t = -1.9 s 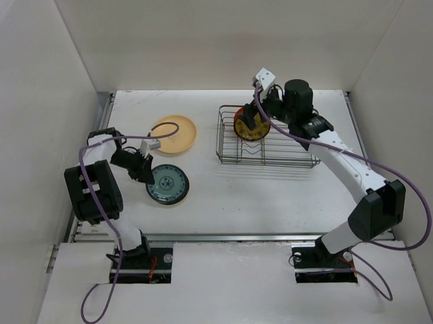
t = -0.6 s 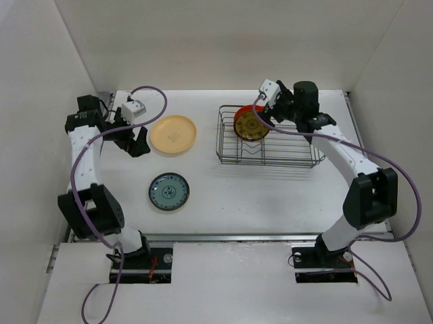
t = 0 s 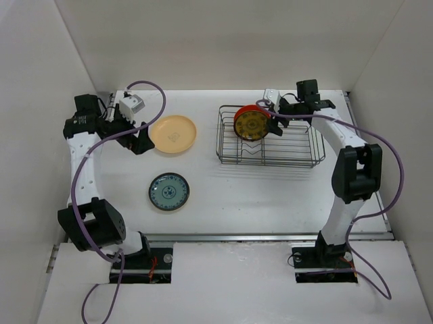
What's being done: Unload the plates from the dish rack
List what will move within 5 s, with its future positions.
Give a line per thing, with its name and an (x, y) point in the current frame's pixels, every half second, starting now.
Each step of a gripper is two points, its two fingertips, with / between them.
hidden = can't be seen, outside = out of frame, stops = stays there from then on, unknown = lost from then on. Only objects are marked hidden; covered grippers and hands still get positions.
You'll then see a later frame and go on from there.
yellow patterned plate with dark rim: (252, 126) (252, 126) (252, 126) (253, 125) (254, 124) (255, 107) (229, 109) (213, 121) (210, 120) (175, 141) (167, 173)
robot's left gripper: (138, 131)/(154, 145) (141, 132)/(157, 145) (141, 132)/(157, 144) (140, 132)/(156, 144) (139, 131)/(156, 144) (139, 130)/(156, 144) (174, 114)/(185, 131) (197, 122)/(200, 127) (195, 120)/(196, 121) (159, 139)/(160, 140) (153, 177)/(154, 178)
robot's right gripper: (264, 130)/(268, 112) (262, 129)/(266, 115) (262, 125)/(266, 114) (262, 119)/(263, 115) (263, 115)/(264, 114) (267, 100)/(267, 99) (243, 99)/(243, 98) (227, 110)/(227, 109) (219, 122)/(224, 106) (229, 110)/(244, 92) (239, 111)/(255, 94)

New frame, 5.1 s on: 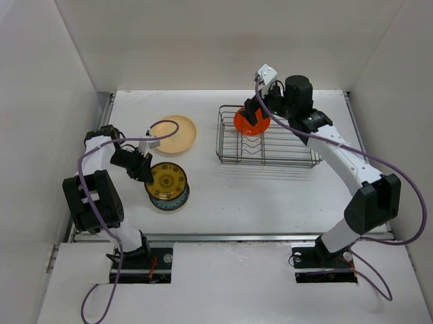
yellow patterned plate with dark rim: (166, 181) (166, 189) (165, 190) stops
orange plate: (252, 120) (252, 120) (252, 120) (252, 120) (252, 120) (252, 120) (252, 120) (252, 120) (253, 121) (254, 112) (231, 112)
robot's left gripper: (153, 180)/(154, 181) (154, 187)/(155, 189) (150, 182)/(157, 190) (139, 161)/(151, 172) (133, 145)/(149, 159) (135, 146)/(150, 158) (136, 145)/(152, 157) (137, 145)/(152, 157) (136, 145)/(152, 157) (136, 146)/(152, 159) (149, 129)/(162, 144)
robot's right gripper: (239, 111)/(255, 94) (241, 111)/(257, 94) (243, 111)/(259, 93) (252, 113)/(267, 94) (260, 114)/(269, 93) (258, 110)/(262, 95) (258, 108)/(260, 101) (258, 110)/(259, 107) (258, 111)/(259, 110) (261, 106)/(261, 105) (251, 92)/(251, 91)

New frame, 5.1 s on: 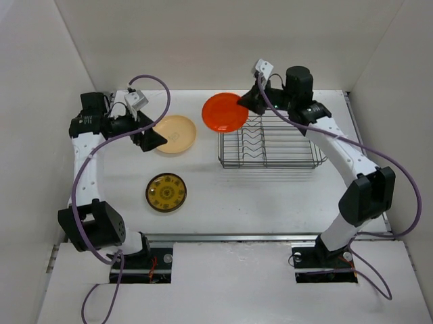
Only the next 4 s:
orange plate: (225, 113) (213, 126) (203, 134) (193, 137) (170, 165) (159, 188) (162, 194) stops
robot's left gripper: (157, 124)/(168, 140) (179, 118)/(186, 136) (189, 126)/(192, 133) (190, 128)/(191, 129) (151, 158)/(152, 159) (151, 179)/(152, 180) (148, 179)/(152, 185) (131, 145)/(145, 157) (123, 120)/(144, 129)
robot's right gripper: (237, 102)/(237, 101) (219, 121)/(219, 120) (213, 124)/(213, 123) (208, 131)/(214, 112) (227, 117)/(240, 99) (235, 120)/(249, 102) (237, 120)/(251, 103) (248, 112)/(268, 97) (284, 93)/(311, 83)

